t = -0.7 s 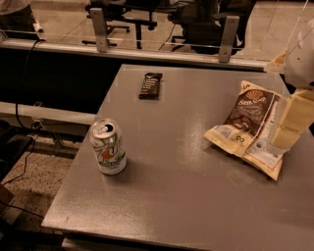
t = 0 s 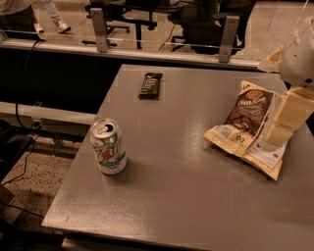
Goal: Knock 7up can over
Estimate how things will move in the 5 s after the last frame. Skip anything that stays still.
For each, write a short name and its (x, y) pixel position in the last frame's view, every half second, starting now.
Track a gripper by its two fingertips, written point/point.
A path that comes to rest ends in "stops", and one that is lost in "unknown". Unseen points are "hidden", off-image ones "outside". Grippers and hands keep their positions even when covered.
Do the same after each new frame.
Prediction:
7up soda can: (108, 147) (108, 147) (108, 147) (108, 147) (108, 147) (108, 147) (109, 146) (110, 144) (111, 143) (125, 132) (140, 125)
robot gripper: (264, 148)/(259, 67) (235, 150)/(229, 70) (195, 152)/(191, 75) (156, 155)/(155, 80) (132, 164)/(132, 91) (118, 173)/(117, 99) (109, 170)/(109, 106) (104, 160)/(106, 113) (98, 150)/(102, 119) (113, 140)/(116, 109) (132, 135)/(131, 105)

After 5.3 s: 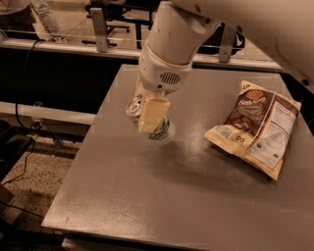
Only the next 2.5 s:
7up soda can: (151, 120) (154, 119) (154, 121) (154, 123) (144, 133) (133, 142)
robot gripper: (144, 132)/(140, 103) (149, 132)/(144, 104) (148, 134)/(145, 107) (149, 138)/(146, 111) (157, 149)/(149, 103) (164, 159)/(151, 95)

